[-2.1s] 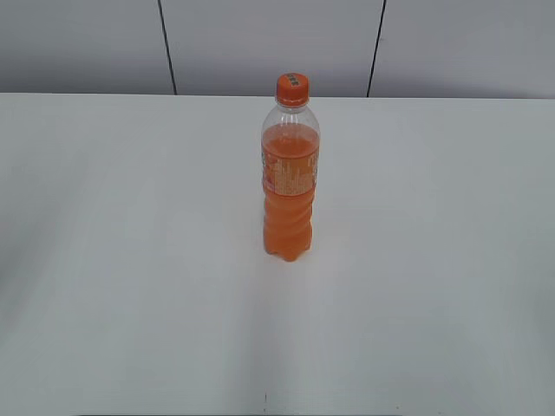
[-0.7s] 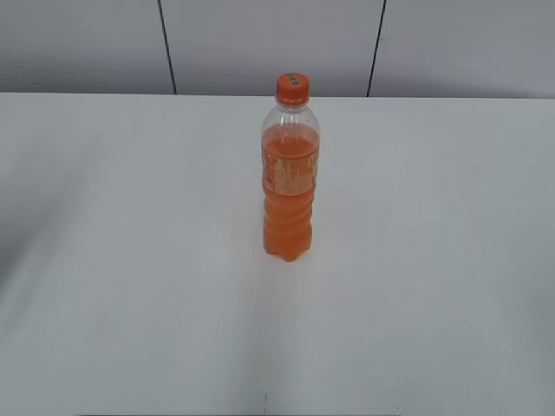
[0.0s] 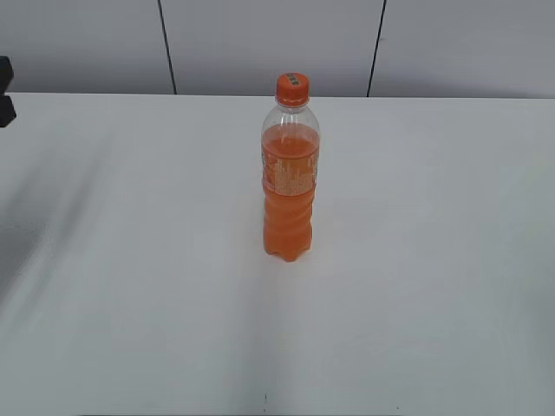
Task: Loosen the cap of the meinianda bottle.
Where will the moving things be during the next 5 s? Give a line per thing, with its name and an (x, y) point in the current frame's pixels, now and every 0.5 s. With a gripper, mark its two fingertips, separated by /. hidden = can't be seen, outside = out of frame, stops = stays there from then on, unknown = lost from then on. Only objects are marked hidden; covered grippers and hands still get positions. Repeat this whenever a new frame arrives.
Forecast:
left gripper: (14, 115)/(10, 68) (85, 140)/(35, 123) (139, 170)/(102, 146) (170, 196)/(144, 164) (206, 222)/(188, 183) (252, 235)/(237, 192) (289, 230)/(275, 187) (310, 230)/(297, 185) (310, 227)/(299, 189) (310, 225)/(299, 192) (310, 228)/(300, 194)

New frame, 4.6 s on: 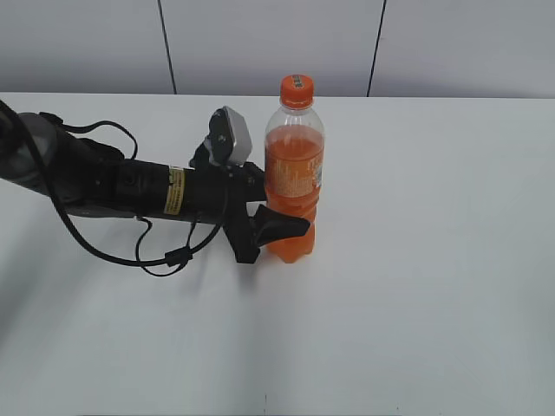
orange bottle cap: (297, 90) (298, 94) (299, 95) (299, 95) (299, 96) (300, 99) stops
left gripper: (310, 225)/(299, 192) (310, 229)/(300, 195) (310, 231)/(301, 196) (310, 231)/(301, 196) (311, 231)/(301, 196) (311, 234)/(302, 199) stops
right gripper: outside outside outside outside outside (487, 65)/(539, 67) (406, 73)/(456, 71) (314, 82)/(362, 77) (278, 100)/(323, 93) (284, 109)/(319, 103) (288, 111)/(315, 101)

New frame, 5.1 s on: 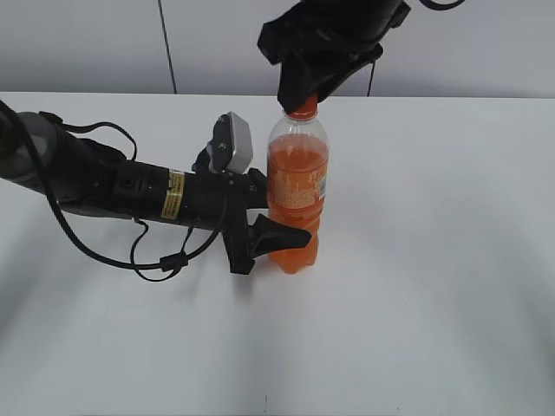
right gripper: (289, 112)/(314, 101) (299, 115)/(303, 96) (306, 117)/(294, 93) (303, 109)/(296, 84) (282, 86)/(320, 66) (280, 93)/(326, 80) (281, 108)/(329, 101) (283, 121)/(331, 120) (281, 111)/(325, 111) (284, 107)/(320, 107) (291, 113)/(310, 98)

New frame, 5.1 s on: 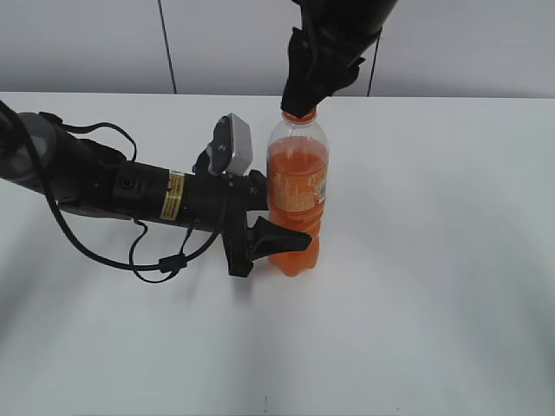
right gripper: (292, 114)/(308, 96) (303, 114)/(298, 92) (303, 115)/(306, 87) (280, 88)/(316, 70) (272, 76)/(334, 82) (275, 95)/(330, 97) (281, 102)/(322, 104) (284, 107)/(316, 102) (291, 114)/(310, 97) (298, 116)/(305, 94) (296, 111)/(307, 88)

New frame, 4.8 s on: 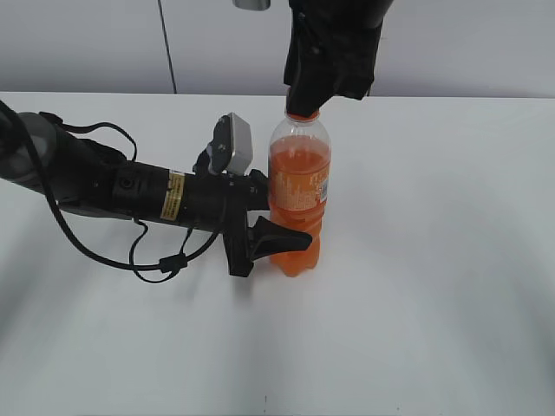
right gripper: (299, 115)/(304, 93) (292, 104)/(312, 82) (286, 93)/(325, 83) (280, 82)/(338, 84) (280, 98)/(341, 100) (284, 107)/(336, 107) (283, 113)/(329, 113) (280, 117)/(324, 116) (282, 118)/(326, 116) (285, 114)/(329, 112) (288, 114)/(324, 109)

